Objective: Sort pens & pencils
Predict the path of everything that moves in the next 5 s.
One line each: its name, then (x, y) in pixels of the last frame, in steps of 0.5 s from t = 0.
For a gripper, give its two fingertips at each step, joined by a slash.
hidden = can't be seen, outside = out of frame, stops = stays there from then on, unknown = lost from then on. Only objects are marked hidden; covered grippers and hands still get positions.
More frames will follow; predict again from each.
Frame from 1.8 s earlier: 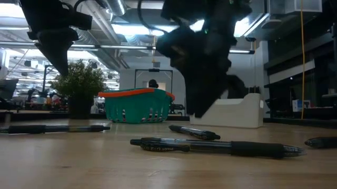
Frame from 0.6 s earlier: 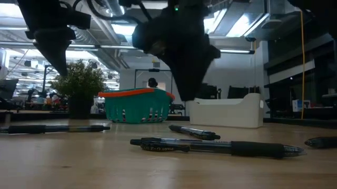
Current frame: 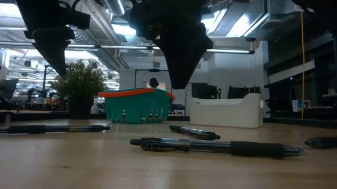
black retractable pen: (194, 132) (194, 132) (194, 132) (194, 132) (194, 132) (194, 132) (197, 132) (209, 124) (201, 95) (194, 80) (206, 70)
robot's right gripper: (176, 92)/(181, 92) (161, 91)/(166, 91) (158, 91)/(165, 91) (183, 120)/(189, 118) (179, 127)/(187, 125) (174, 127)/(182, 126) (182, 143)/(189, 141) (185, 141)/(187, 140) (194, 93)/(195, 92) (187, 86)/(188, 86) (199, 74)/(200, 74)

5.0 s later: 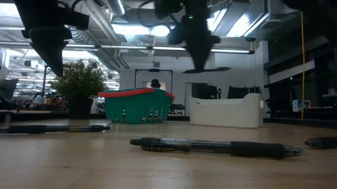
black retractable pen: (206, 70) (231, 80) (229, 94) hidden hidden hidden hidden hidden hidden hidden hidden
black retractable pen: (331, 143) (331, 143) (331, 143) (331, 143) (331, 143) (331, 143) (331, 143) (331, 143) (326, 144) (316, 147) (314, 147)
robot's left gripper: (59, 75)/(60, 76) (59, 76)/(60, 76) (58, 76)/(59, 77) (58, 76)/(58, 77) (57, 76)/(58, 77) (56, 77)/(57, 77) (41, 79)/(42, 80) (41, 79)/(42, 80) (43, 80)/(44, 80) (45, 81)/(47, 81) (45, 81)/(47, 81)
robot's right gripper: (199, 74)/(200, 74) (225, 85)/(226, 84) (225, 98)/(226, 97) (225, 95)/(228, 94) (238, 72)/(239, 72) (330, 99)/(318, 96) outside outside outside outside outside

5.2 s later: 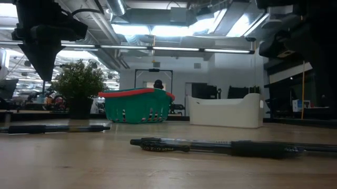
black retractable pen: (314, 148) (314, 148) (319, 144) (325, 143) (325, 143) (324, 143) (321, 143) (318, 143) (310, 133) (282, 87) (230, 67)
robot's left gripper: (45, 81)/(47, 81) (45, 81)/(47, 81) (46, 81)/(47, 81) (46, 81)/(47, 81) (48, 80)/(49, 81) (60, 78)/(61, 79) (62, 78)/(63, 78) stops
robot's right gripper: outside outside outside outside (335, 144)/(319, 140) (321, 142)/(324, 140) (319, 142)/(324, 139) (323, 167)/(330, 163) (325, 164)/(326, 163) (283, 82)/(284, 81) (228, 73)/(229, 73)

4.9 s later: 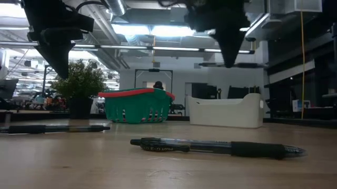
black retractable pen: (232, 65) (221, 73) (216, 82) (219, 90) (219, 93) (220, 95) hidden hidden hidden hidden hidden
robot's right gripper: (231, 70)/(232, 69) (221, 78)/(221, 78) (216, 86)/(216, 85) (219, 97)/(219, 97) (219, 98)/(219, 97) (224, 102)/(224, 101) (226, 110)/(226, 109) (231, 109)/(233, 106) (216, 73)/(220, 73) (251, 83)/(241, 91) (234, 94)/(221, 104)

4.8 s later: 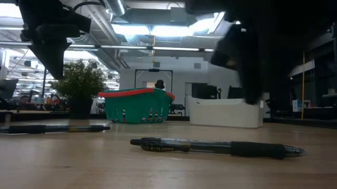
black Pilot G2 pen: (218, 148) (218, 148) (230, 148) (238, 148) (240, 147) (241, 145) (243, 143) (245, 143) (247, 143) (251, 144) (253, 126)
robot's left gripper: (58, 79)/(59, 79) (58, 79)/(59, 79) (59, 79)/(60, 79) (60, 79)/(61, 79) (61, 78)/(62, 79) (65, 77)/(67, 78) (69, 77)/(70, 77) stops
robot's right gripper: (268, 101)/(250, 110) (207, 110)/(201, 119) (195, 139)/(194, 146) (194, 154)/(195, 158) (192, 110)/(195, 116) (201, 129)/(210, 132) (210, 143)/(221, 144) (220, 147)/(230, 147) (230, 173)/(239, 170) (236, 172)/(238, 171) (234, 147)/(235, 146)

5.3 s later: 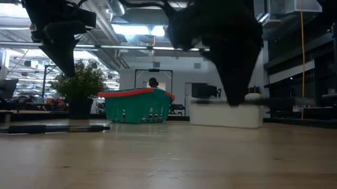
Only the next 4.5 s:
black Pilot G2 pen: (252, 102) (241, 92) (230, 81) (226, 88) (223, 98) (222, 101) (222, 101) hidden hidden hidden
robot's left gripper: (71, 76)/(72, 77) (70, 76)/(71, 77) (70, 76)/(71, 76) (71, 77)/(73, 77) (72, 77)/(74, 77) (73, 77)/(74, 77) (73, 77)/(74, 77) (75, 76)/(76, 76) (70, 88)/(70, 86) (50, 113)/(47, 113)
robot's right gripper: (235, 111)/(236, 110) (206, 76)/(207, 75) (219, 86)/(219, 86) (226, 91)/(227, 90) (224, 103)/(224, 103) (220, 105)/(221, 104) (220, 106)/(221, 104) (209, 88)/(211, 87) (221, 28)/(222, 28) outside

